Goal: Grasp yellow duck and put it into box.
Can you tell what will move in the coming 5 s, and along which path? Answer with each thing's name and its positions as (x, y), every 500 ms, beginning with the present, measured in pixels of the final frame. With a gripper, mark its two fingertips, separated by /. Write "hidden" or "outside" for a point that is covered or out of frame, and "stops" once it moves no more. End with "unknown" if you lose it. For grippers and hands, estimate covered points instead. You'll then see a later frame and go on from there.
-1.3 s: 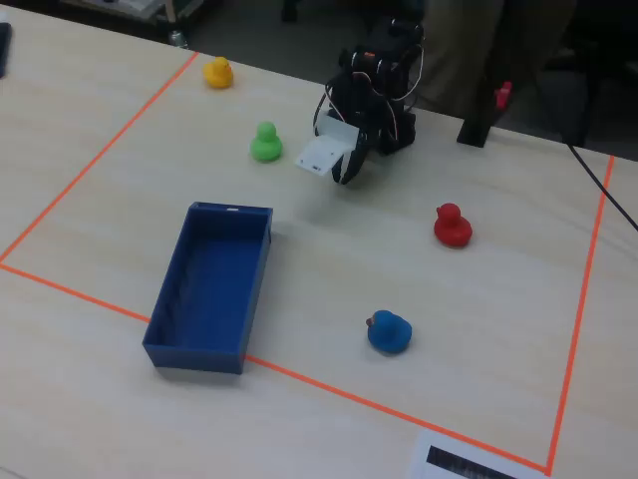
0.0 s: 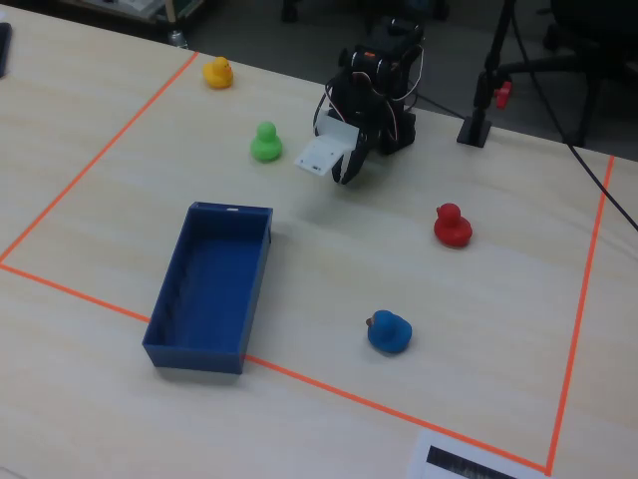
gripper: (340, 185)/(340, 185) (340, 185)/(340, 185) (340, 185)/(340, 185) (340, 185)/(340, 185) (335, 186)/(335, 186) (279, 155)/(279, 155) (157, 64)/(155, 65) (223, 27)/(211, 30) (245, 50)/(219, 60) (241, 59)/(215, 72) (232, 66)/(208, 79)

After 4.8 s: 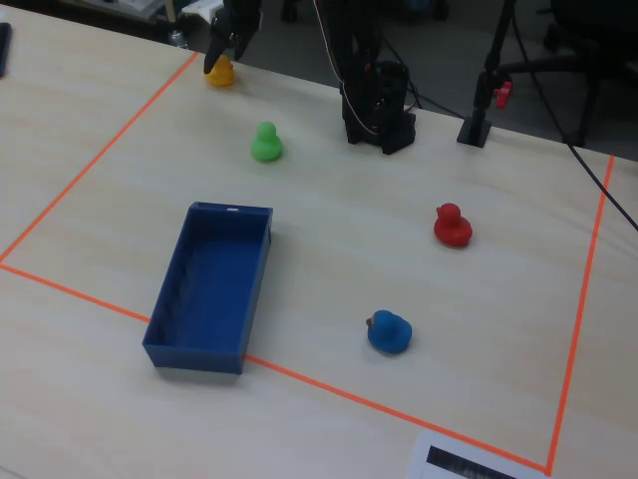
yellow rubber duck: (219, 72) (220, 72) (225, 65) (221, 65) (211, 68) (288, 175) (240, 226) (216, 256) (226, 290) (231, 283) (232, 292)
gripper: (234, 62)/(208, 75) (229, 68)/(205, 82) (221, 66)/(218, 68) (207, 58)/(204, 59) (203, 78)/(202, 80) (280, 185)/(282, 188) (224, 238)/(226, 241) (203, 257)/(205, 260) (201, 254)/(212, 268) (245, 177)/(245, 177) (360, 168)/(360, 168)

